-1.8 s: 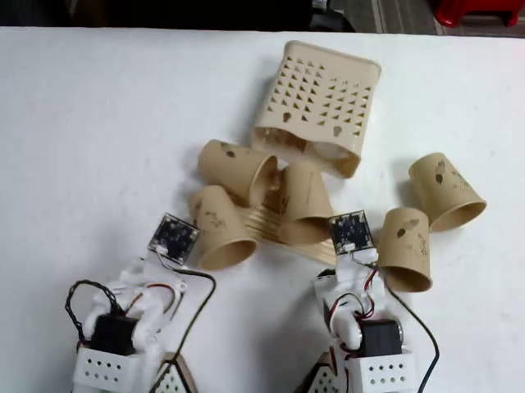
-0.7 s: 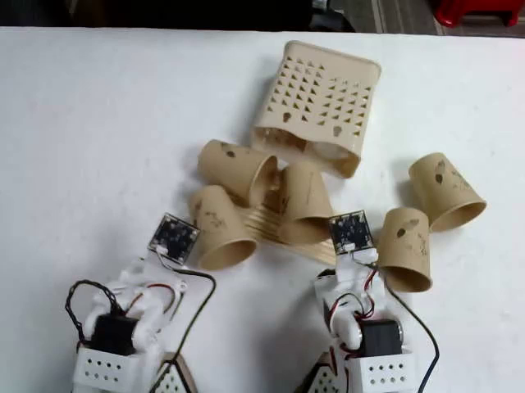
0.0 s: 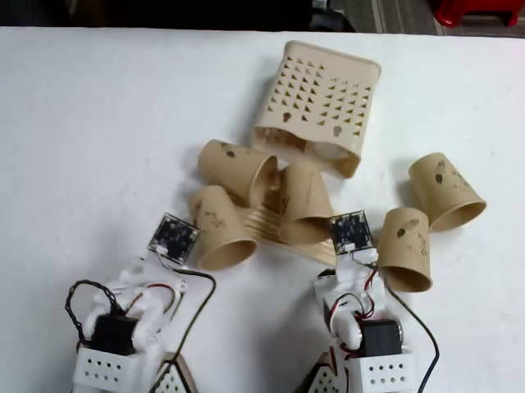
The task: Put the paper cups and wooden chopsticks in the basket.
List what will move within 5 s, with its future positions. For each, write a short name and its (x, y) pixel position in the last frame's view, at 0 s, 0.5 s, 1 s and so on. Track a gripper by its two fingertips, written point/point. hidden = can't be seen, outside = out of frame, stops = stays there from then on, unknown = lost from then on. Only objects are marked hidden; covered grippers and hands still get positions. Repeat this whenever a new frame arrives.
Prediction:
beige plastic basket: (317, 109) (317, 109) (317, 109) (317, 109) (317, 109) (317, 109) (317, 109) (317, 109) (314, 99) (302, 107) (291, 125)
brown paper cup: (306, 205) (306, 205) (306, 205) (306, 205) (306, 205) (306, 205) (306, 205) (306, 205) (306, 205) (300, 206) (290, 210)
left gripper: (159, 259)/(166, 262) (159, 259)/(166, 262) (159, 259)/(166, 262) (156, 255)/(163, 258) (153, 251)/(161, 254) stops
right gripper: (345, 253)/(354, 252) (345, 253)/(354, 252) (345, 253)/(354, 252) (354, 241)/(365, 239) (362, 228)/(377, 225) (357, 206)/(381, 195) (334, 169)/(373, 140) (326, 162)/(347, 141) (326, 143)/(340, 129) (326, 133)/(337, 121) (327, 131)/(340, 119)

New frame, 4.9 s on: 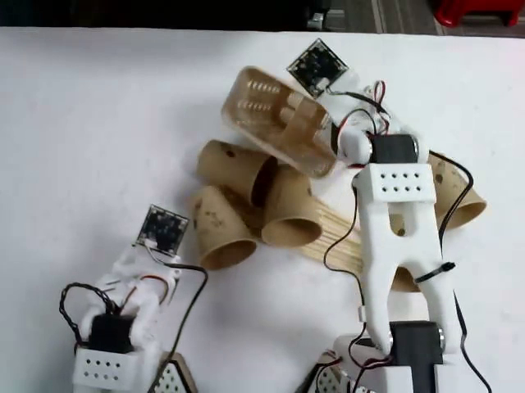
beige plastic basket: (287, 124) (305, 127) (323, 130) (328, 131) stops
brown paper cup: (446, 193) (446, 193) (446, 193) hidden hidden (446, 193) (446, 193) (446, 191) (460, 187) (492, 164) (475, 116)
brown paper cup: (291, 208) (287, 216) (283, 224) stops
right gripper: (323, 131)/(335, 120) (340, 130)/(359, 115) (357, 129)/(384, 111) (403, 159)/(438, 139) (421, 188)/(460, 172) (427, 208)/(469, 197) (423, 207)/(466, 201) (427, 206)/(457, 203) (448, 191)/(463, 188) (465, 163)/(477, 159) (441, 124)/(452, 118)

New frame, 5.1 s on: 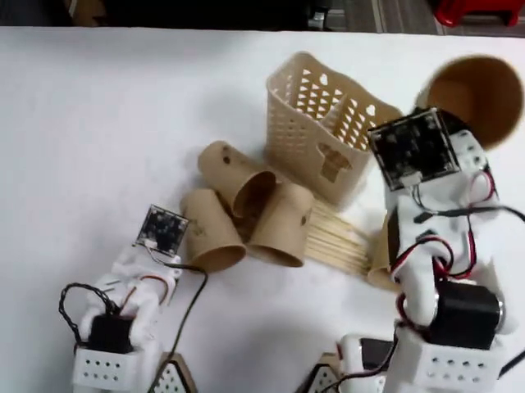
brown paper cup: (469, 105) (421, 95) (373, 86) (363, 111) (354, 131) stops
brown paper cup: (399, 250) (399, 250) (399, 250) (399, 250) (399, 250) (399, 250) (399, 250) (396, 251) (416, 242) (429, 235) (412, 241)
left gripper: (152, 249)/(159, 251) (152, 249)/(159, 251) (152, 249)/(159, 251) (152, 249)/(159, 251) (152, 249)/(159, 251) (152, 249)/(159, 251) (152, 249)/(159, 251) (152, 249)/(159, 251) (152, 249)/(159, 251) (151, 237)/(161, 245) (162, 221)/(181, 240)
right gripper: (434, 115)/(445, 110) (393, 110)/(403, 103) (352, 105)/(362, 97) (350, 127)/(361, 118) (356, 148)/(371, 135) (384, 173)/(414, 151) (383, 246)/(412, 225) (385, 260)/(419, 241) (406, 251)/(438, 231) (425, 244)/(451, 223) (417, 248)/(445, 227)

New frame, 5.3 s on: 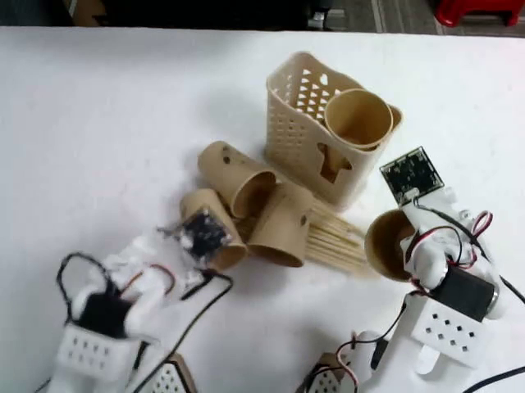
brown paper cup: (404, 244) (427, 234) (404, 171) (381, 107) (369, 115) (358, 122) stops
brown paper cup: (212, 232) (218, 221) (198, 212) (177, 203) (156, 188) (135, 172) (202, 136) (305, 109) (349, 109) (359, 106) (361, 108)
brown paper cup: (282, 226) (296, 221) (312, 240) (328, 259) (375, 284) (422, 309) (398, 299) (388, 294) stops
brown paper cup: (237, 179) (249, 169) stops
left gripper: (180, 223)/(208, 248) (195, 210)/(208, 224) (173, 202)/(183, 212) (150, 195)/(157, 200) (123, 184)/(131, 188) (96, 174)/(105, 177) (168, 126)/(176, 131) (277, 93)/(285, 100) (324, 95)/(332, 101) (334, 90)/(341, 96) (328, 83)/(342, 94)
right gripper: (410, 251)/(438, 230) (432, 242)/(460, 220) (417, 177)/(446, 160) (402, 112)/(431, 99) (404, 119)/(439, 108) (407, 125)/(446, 116) (457, 194)/(489, 183) (445, 241)/(473, 225) (439, 254)/(467, 237) (439, 254)/(467, 237) (432, 260)/(462, 240)

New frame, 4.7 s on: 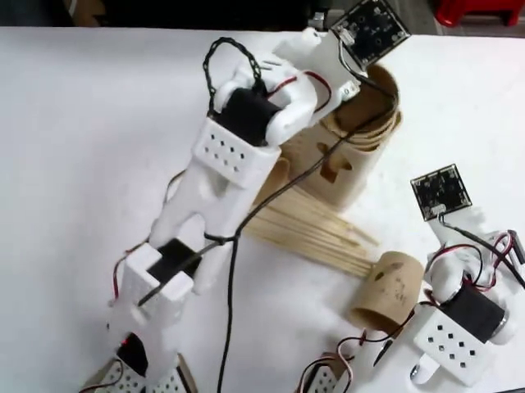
brown paper cup: (362, 102) (360, 113) stops
left gripper: (336, 84)/(343, 91) (323, 83)/(342, 96) (292, 79)/(310, 93) (257, 74)/(275, 89) (221, 67)/(243, 81) (181, 49)/(213, 58) (143, 73)/(178, 82) (139, 118)/(171, 127) (140, 160)/(168, 169) (131, 178)/(157, 186) (132, 180)/(159, 188)
right gripper: (439, 254)/(467, 237) (428, 264)/(459, 242) (406, 279)/(431, 252) (387, 290)/(406, 260) (383, 291)/(399, 260) (384, 290)/(405, 254) (388, 280)/(418, 246) (393, 272)/(425, 241) (396, 266)/(429, 242) (391, 264)/(426, 257) (389, 274)/(425, 271)

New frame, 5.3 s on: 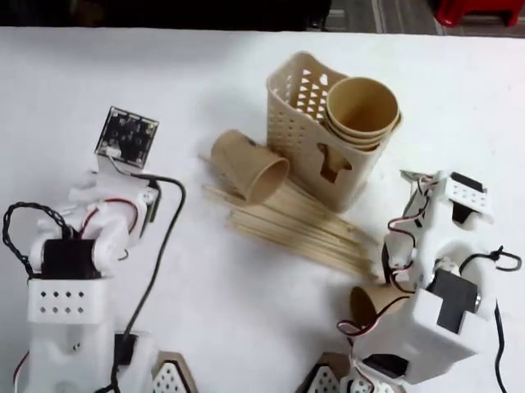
brown paper cup: (394, 306) (397, 309) (395, 306) (394, 304) (393, 302) (392, 300) (391, 297) (389, 295) (385, 293) stops
left gripper: (130, 179)/(156, 188) (130, 179)/(156, 188) (130, 179)/(156, 188) (130, 179)/(156, 188) (130, 179)/(156, 188) (130, 179)/(156, 188) (133, 182)/(159, 190) (135, 183)/(161, 192) (135, 183)/(161, 192) (162, 188)/(187, 200) (204, 196)/(226, 213)
right gripper: (390, 288)/(425, 287) (415, 274)/(448, 276) (454, 293)/(481, 287) (440, 287)/(467, 276) (426, 280)/(454, 265) (412, 273)/(441, 254) (407, 289)/(430, 266) (402, 296)/(422, 269) (399, 288)/(423, 258) (408, 268)/(438, 241) (421, 258)/(452, 235)

